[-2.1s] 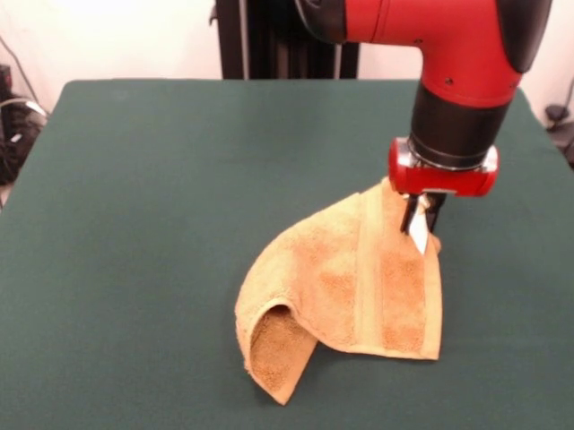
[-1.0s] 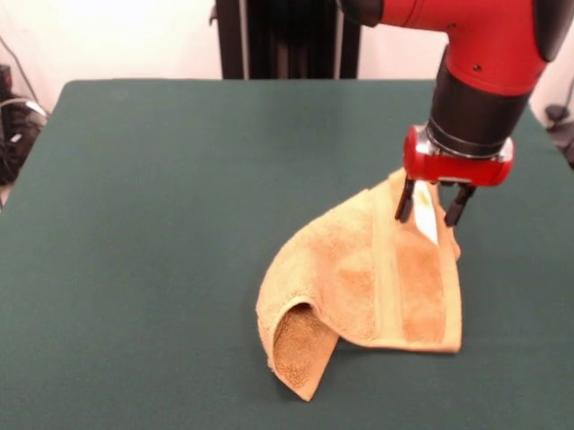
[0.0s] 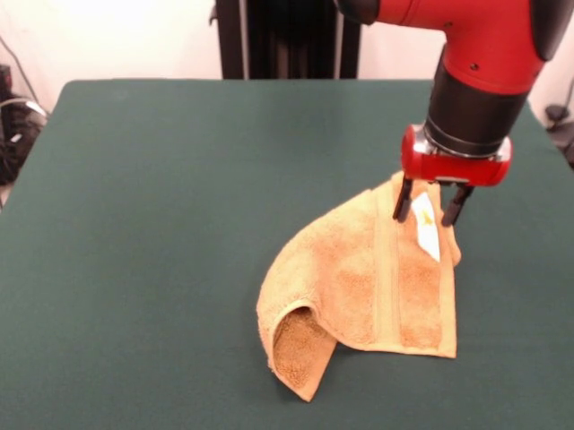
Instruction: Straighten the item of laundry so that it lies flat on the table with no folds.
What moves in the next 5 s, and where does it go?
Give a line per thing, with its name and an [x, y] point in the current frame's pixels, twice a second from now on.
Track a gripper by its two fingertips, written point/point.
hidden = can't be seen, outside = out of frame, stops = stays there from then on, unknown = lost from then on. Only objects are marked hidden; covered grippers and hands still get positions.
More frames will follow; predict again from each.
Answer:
orange towel: [365, 283] [365, 283] [365, 283] [365, 283] [367, 282] [380, 281] [398, 284] [426, 288] [465, 288] [479, 288] [478, 288]
gripper: [444, 224]/[409, 220] [440, 224]/[412, 221] [426, 222]/[426, 222] [427, 222]/[427, 222] [444, 221]/[444, 221] [473, 219]/[473, 219] [495, 219]/[495, 219] [532, 213]/[532, 213] outside stops

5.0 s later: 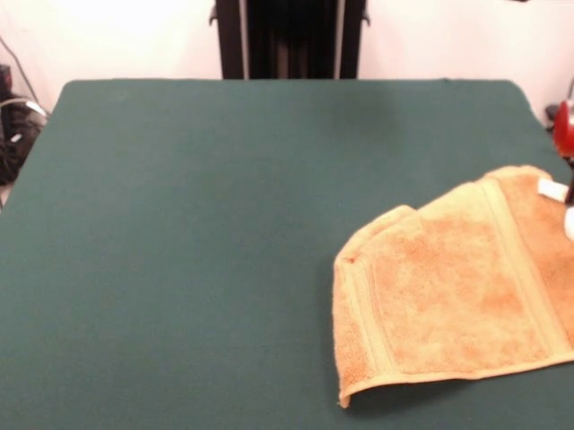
orange towel: [478, 288] [490, 289] [495, 290] [489, 290] stops
gripper: outside outside outside outside outside outside outside/[556, 176] [527, 193]/[476, 183] [460, 200]/[412, 187] [446, 211]/[398, 198] [409, 231]/[363, 218]

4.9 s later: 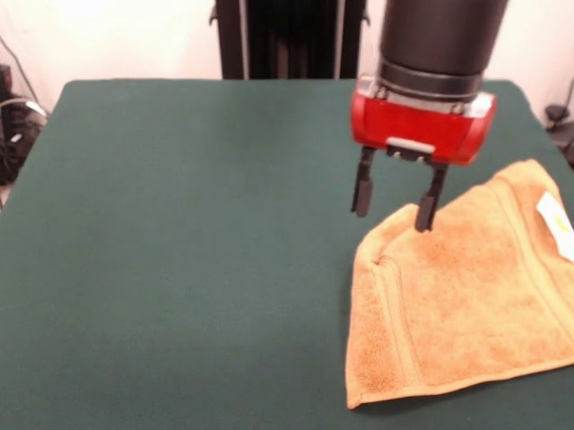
gripper: [416, 228]/[369, 215] [377, 231]/[335, 218] [384, 226]/[342, 214] [408, 220]/[364, 208] [407, 223]/[363, 211] [400, 226]/[357, 214] [400, 231]/[357, 220] [414, 232]/[370, 221] [407, 238]/[365, 227] [403, 225]/[362, 215] [408, 206]/[367, 196]

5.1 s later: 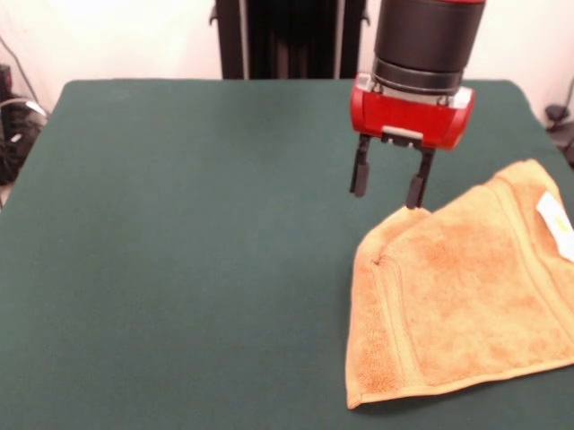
orange towel: [489, 290] [489, 290] [489, 290] [489, 290] [489, 290] [489, 290] [489, 290] [489, 290] [486, 293] [480, 299] [469, 308]
gripper: [407, 205]/[366, 195] [401, 201]/[362, 190] [400, 203]/[361, 193] [393, 218]/[356, 208] [387, 229]/[353, 219] [382, 235]/[349, 225] [386, 239]/[353, 228] [389, 242]/[357, 232] [389, 247]/[356, 236] [385, 258]/[351, 247] [363, 270]/[353, 266]

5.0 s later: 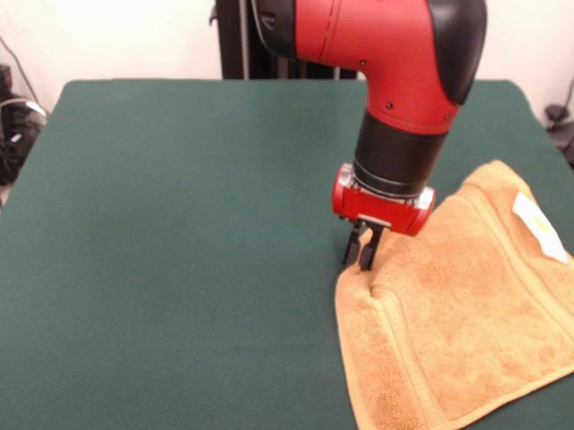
orange towel: [469, 308] [468, 309] [465, 308] [451, 304] [431, 300] [417, 302] [406, 304] [398, 304] stops
gripper: [363, 270]/[353, 266] [357, 270]/[357, 270] [356, 271]/[356, 271] [317, 250]/[317, 250] [278, 211]/[278, 211] [277, 206]/[277, 206] [264, 231]/[264, 231] [243, 249]/[243, 249] [253, 263]/[253, 263] [260, 260]/[260, 260] [264, 250]/[264, 250]

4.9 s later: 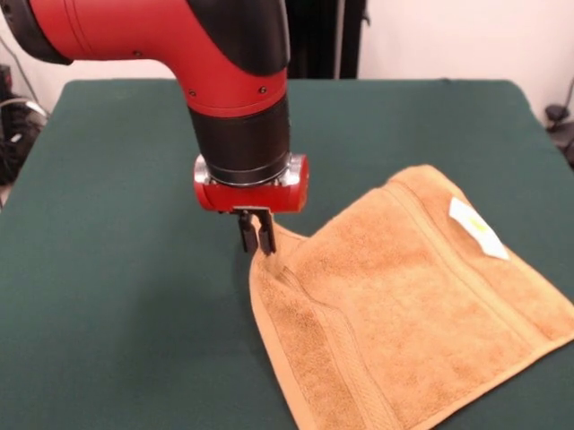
orange towel: [400, 305] [398, 304] [395, 304] [387, 305] [364, 304] [308, 302] [242, 297] [224, 297] stops
gripper: [263, 252]/[263, 252] [256, 251]/[256, 251] [241, 251]/[241, 251] [232, 253]/[232, 253] [214, 257]/[214, 257] [162, 243]/[162, 243] [94, 208]/[94, 208] [91, 202]/[68, 203] [96, 200]/[52, 200] [122, 203]/[77, 204] [162, 210]/[116, 213]

